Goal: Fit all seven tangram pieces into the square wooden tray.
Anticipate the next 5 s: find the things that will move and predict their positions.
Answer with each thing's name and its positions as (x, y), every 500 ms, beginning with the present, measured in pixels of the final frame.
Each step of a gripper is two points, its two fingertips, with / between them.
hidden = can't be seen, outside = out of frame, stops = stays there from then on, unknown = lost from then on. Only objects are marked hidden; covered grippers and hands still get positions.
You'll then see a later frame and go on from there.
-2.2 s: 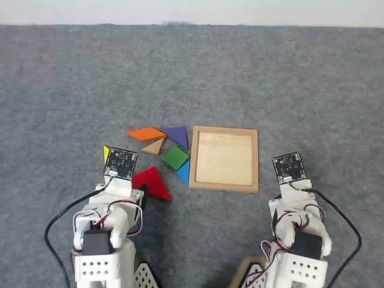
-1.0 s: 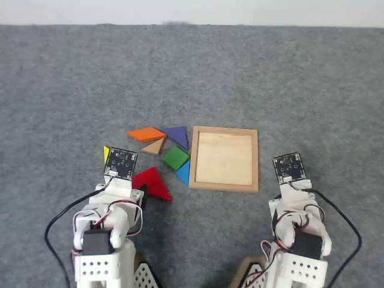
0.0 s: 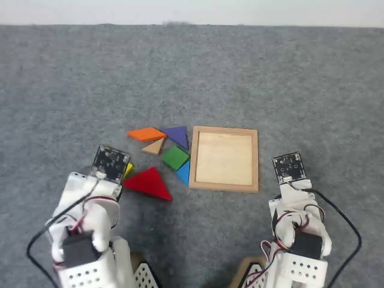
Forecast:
yellow large triangle: (115, 168) (115, 168) (115, 168) (115, 166) (115, 163) (115, 160) (115, 166) (113, 167) stops
red large triangle: (149, 185) (149, 185) (149, 185) (150, 181) (151, 177) (152, 173) (151, 177) (149, 180) (148, 185) stops
orange parallelogram: (146, 134) (146, 134) (146, 134) (147, 131) (148, 127) (149, 123) (149, 128) stops
purple medium triangle: (178, 135) (178, 135) (178, 135) (179, 131) (180, 127) (181, 123) (180, 126) stops
tan small triangle: (155, 147) (155, 147) (155, 147) (155, 146) (156, 144) (156, 143) hidden (151, 158) stops
left gripper: (106, 190)/(115, 193) (114, 171)/(141, 184) (126, 177)/(162, 190) (130, 179)/(167, 186) (132, 178)/(168, 180) (134, 177)/(168, 173) (128, 177)/(164, 172) (125, 167)/(162, 164) (122, 166)/(156, 166) (103, 154)/(139, 158) (97, 167)/(131, 171)

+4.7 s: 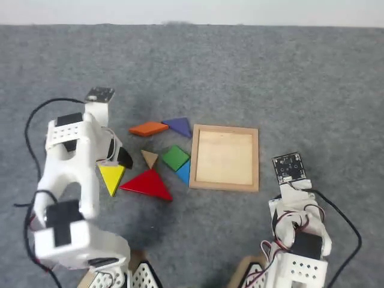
yellow large triangle: (111, 169) (111, 169) (111, 167) (114, 161) (121, 150) (124, 147) (128, 150) (132, 152) (136, 154) stops
tan small triangle: (150, 158) (150, 158) (150, 158) (150, 158) (150, 158) (151, 158) (154, 158) (156, 160) (158, 161) stops
blue small triangle: (185, 172) (185, 172) (185, 172) (185, 172) (185, 172) (185, 172) (185, 173) (185, 176) (185, 179) stops
left gripper: (96, 163)/(131, 168) (97, 170)/(131, 173) (100, 175)/(129, 176) (103, 172)/(127, 171) (107, 152)/(127, 155) (109, 145)/(137, 149) (121, 147)/(147, 153) (124, 149)/(150, 154) (127, 150)/(153, 154) (127, 149)/(154, 152) (127, 148)/(155, 151)

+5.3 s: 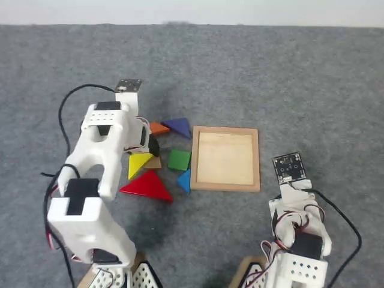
yellow large triangle: (138, 155) (136, 155) (136, 155) (135, 154) (137, 154) (145, 158) (147, 159) (144, 157) (143, 143) (145, 126) (145, 125)
orange parallelogram: (150, 129) (150, 129) (150, 129) (150, 129) (150, 129) (150, 129) (150, 129) (150, 129) (151, 122) (153, 114) (151, 110)
tan small triangle: (154, 163) (151, 163) (152, 163) (149, 163) (148, 167) (157, 178) (158, 181) (161, 178) stops
left gripper: (128, 153)/(158, 156) (125, 153)/(155, 156) (124, 154)/(156, 156) (124, 154)/(155, 155) (126, 155)/(156, 158) (134, 163)/(163, 168) (131, 159)/(160, 163) (130, 162)/(158, 165) (134, 155)/(157, 158) (134, 142)/(154, 145) (131, 125)/(150, 129)

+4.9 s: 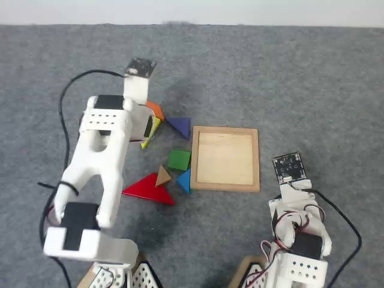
yellow large triangle: (145, 125) (143, 126) (131, 137) (124, 142) (123, 143) (123, 143) (123, 143) (123, 143) (120, 146) (129, 142) (130, 142)
orange parallelogram: (151, 110) (151, 111) (146, 122) (140, 120) stops
left gripper: (128, 132)/(148, 136) (140, 103)/(155, 105) (143, 115)/(157, 117) (123, 132)/(139, 135) (115, 137)/(138, 144) (110, 139)/(142, 151) (112, 138)/(141, 154) (113, 137)/(147, 154) (109, 140)/(142, 158) (114, 143)/(139, 160) (116, 143)/(141, 157)

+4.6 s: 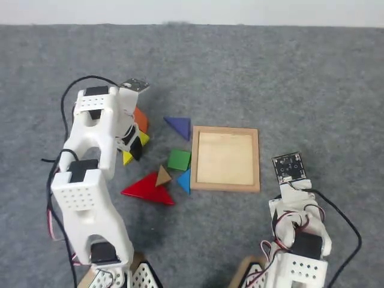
yellow large triangle: (131, 140) (129, 142) (128, 143) (127, 145) (142, 145) (157, 146) (175, 148) (193, 151) (208, 154) stops
left gripper: (116, 144)/(138, 160) (116, 143)/(142, 156) (116, 142)/(146, 152) (116, 142)/(151, 148) (131, 141)/(163, 148) (146, 139)/(176, 148) (164, 143)/(195, 150) (184, 147)/(215, 153) (199, 149)/(231, 155) (199, 143)/(232, 150) (217, 155)/(229, 161)

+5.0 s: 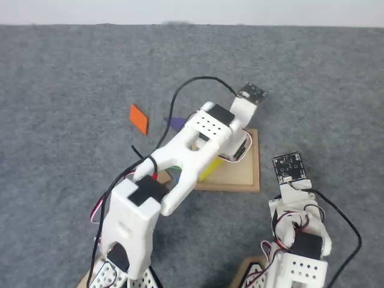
yellow large triangle: (209, 157) (201, 154) (194, 152) (193, 151) (193, 151) (193, 151) (202, 149) (214, 146) (215, 146) (219, 145) (228, 140)
red large triangle: (150, 190) (150, 190) (150, 190) (150, 190) (150, 190) (155, 196) (169, 181) (185, 161) (189, 156) (194, 153) (199, 146)
purple medium triangle: (181, 125) hidden hidden hidden (170, 124) (170, 124) (170, 124) (169, 123) hidden hidden hidden
tan small triangle: (163, 176) hidden hidden hidden (159, 174) (159, 175) hidden hidden hidden hidden (167, 162)
green square: (179, 160) hidden hidden hidden (167, 157) (167, 157) hidden hidden hidden hidden hidden
blue small triangle: (185, 181) (180, 180) (174, 180) (173, 179) (173, 179) (173, 179) (180, 163) (190, 142) hidden hidden hidden
square wooden tray: (226, 158) (219, 156) (213, 153) (212, 153) (212, 153) (212, 153) (220, 148) (230, 143) (231, 142) (234, 140) (241, 134)
left gripper: (217, 155)/(229, 161) (207, 152)/(219, 159) (197, 149)/(209, 156) (167, 160)/(180, 171) (132, 174)/(146, 191) (142, 182)/(149, 207) (147, 172)/(155, 194) (150, 158)/(160, 174) (161, 152)/(172, 169) (174, 149)/(186, 167) (174, 141)/(184, 155)

